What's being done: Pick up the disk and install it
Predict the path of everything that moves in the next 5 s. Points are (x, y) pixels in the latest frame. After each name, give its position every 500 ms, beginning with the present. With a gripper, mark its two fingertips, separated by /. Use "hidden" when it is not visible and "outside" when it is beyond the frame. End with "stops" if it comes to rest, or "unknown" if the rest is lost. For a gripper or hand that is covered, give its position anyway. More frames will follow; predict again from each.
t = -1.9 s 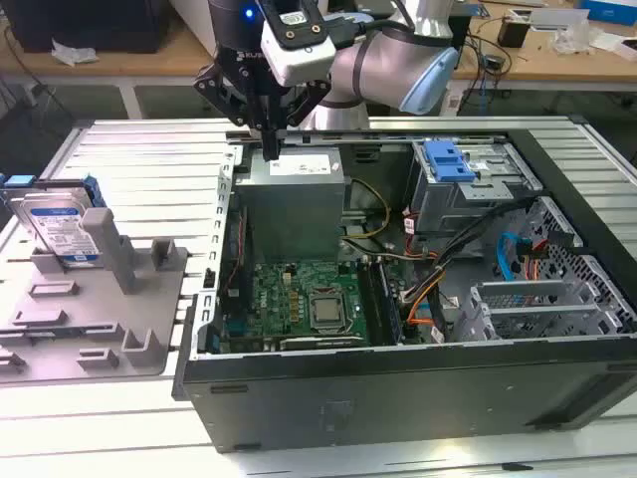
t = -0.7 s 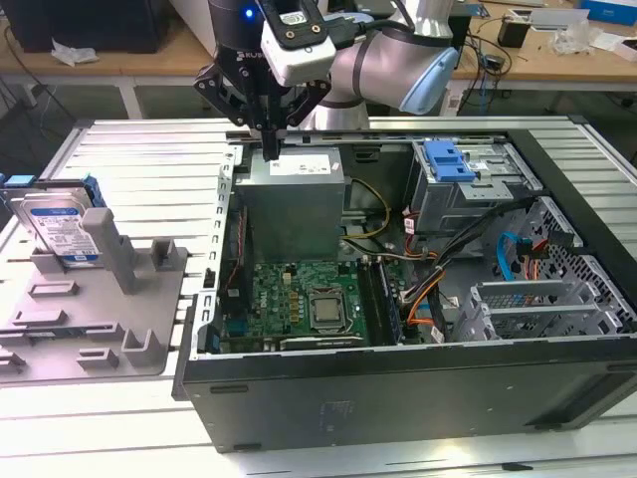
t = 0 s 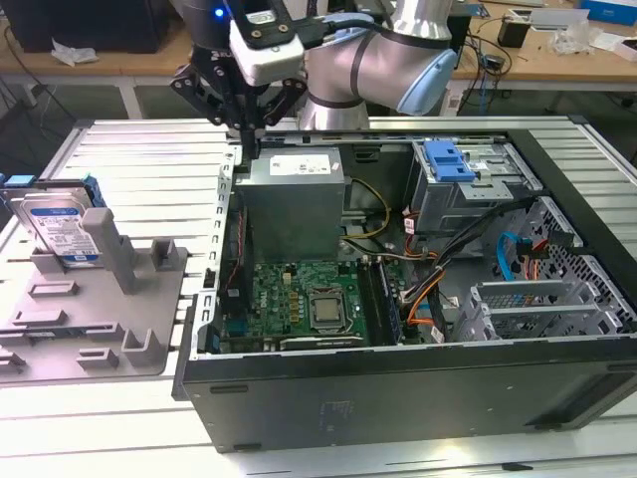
gripper: (257, 158)/(257, 158) (235, 158)/(235, 158) (210, 159)/(209, 159) (187, 160)/(186, 160) (158, 161)/(157, 161) (138, 161)/(138, 161) (117, 160)/(117, 160) (96, 158)/(96, 158) (80, 156)/(79, 156) (61, 153)/(60, 153) (46, 150)/(45, 150)

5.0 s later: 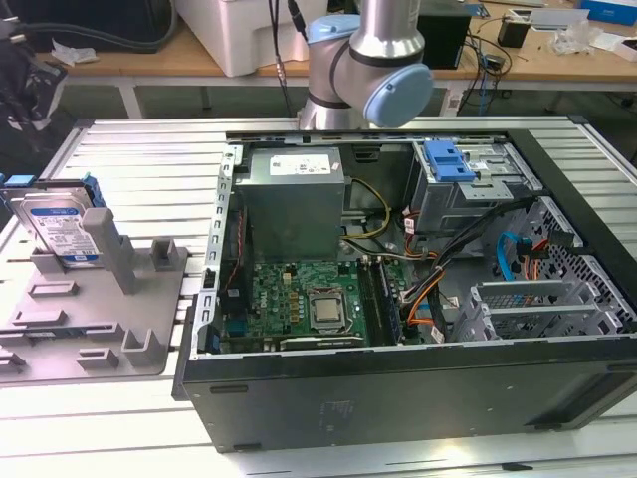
gripper: (46, 150)/(45, 150) (29, 148)/(28, 148) (28, 148)/(28, 148) (28, 148)/(28, 148) (28, 148)/(28, 148) (28, 148)/(28, 148) (29, 148)/(28, 148) (29, 148)/(28, 148) (21, 149)/(21, 149) stops

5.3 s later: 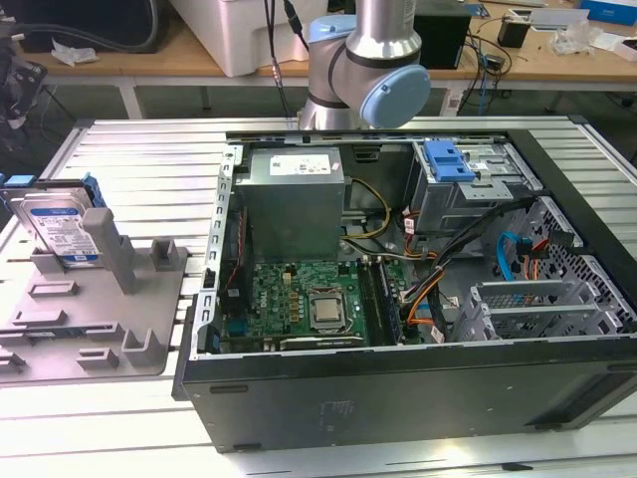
gripper: (19, 150)/(17, 150) (29, 149)/(5, 151) (35, 148)/outside (34, 147)/outside (33, 147)/outside (32, 147)/outside (32, 147)/outside (31, 147)/outside (30, 147)/outside stops

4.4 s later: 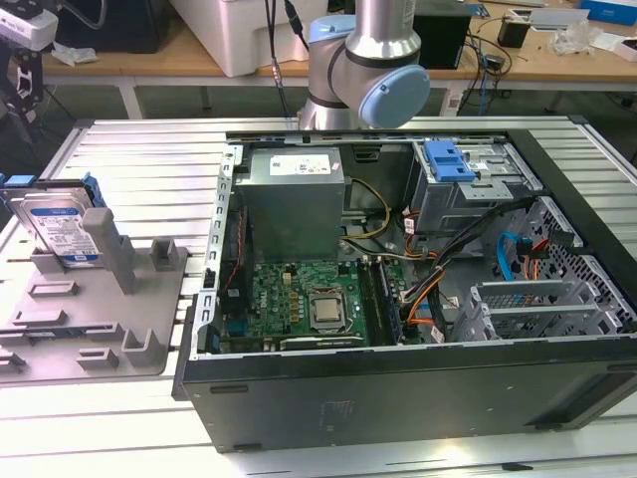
gripper: (29, 147)/outside (28, 147)/outside (27, 148)/(0, 165) (27, 148)/(1, 165) (25, 149)/(3, 166) (24, 150)/(4, 168) (22, 150)/(5, 169) (19, 152)/(4, 170) (17, 155)/(3, 173) stops

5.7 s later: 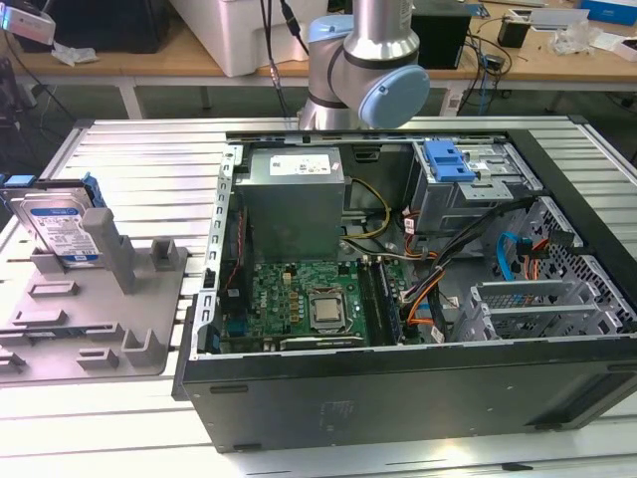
gripper: (18, 159)/(4, 177) (20, 162)/(6, 180) (21, 164)/(7, 182) (23, 166)/(9, 185) (25, 170)/(12, 189) (26, 172)/(13, 190) (27, 173)/(13, 192) (27, 175)/(14, 194) (28, 177)/(15, 196) stops

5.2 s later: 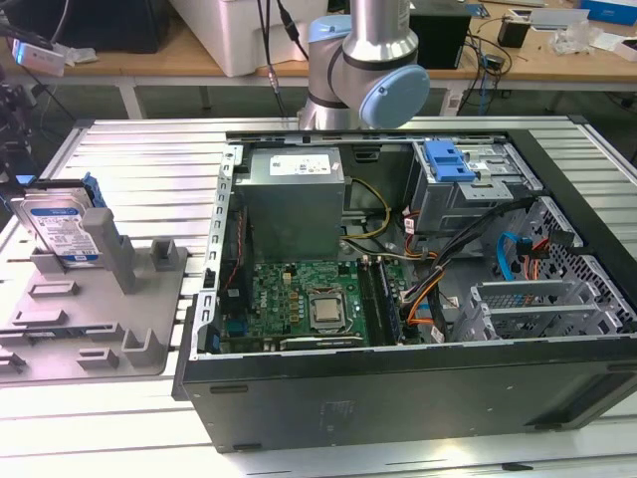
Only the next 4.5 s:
gripper: (30, 181)/(16, 200) (30, 183)/(17, 202) (31, 185)/(18, 204) (32, 187)/(19, 206) (33, 189)/(21, 208) (35, 192)/(23, 211) (36, 193)/(24, 213) stops

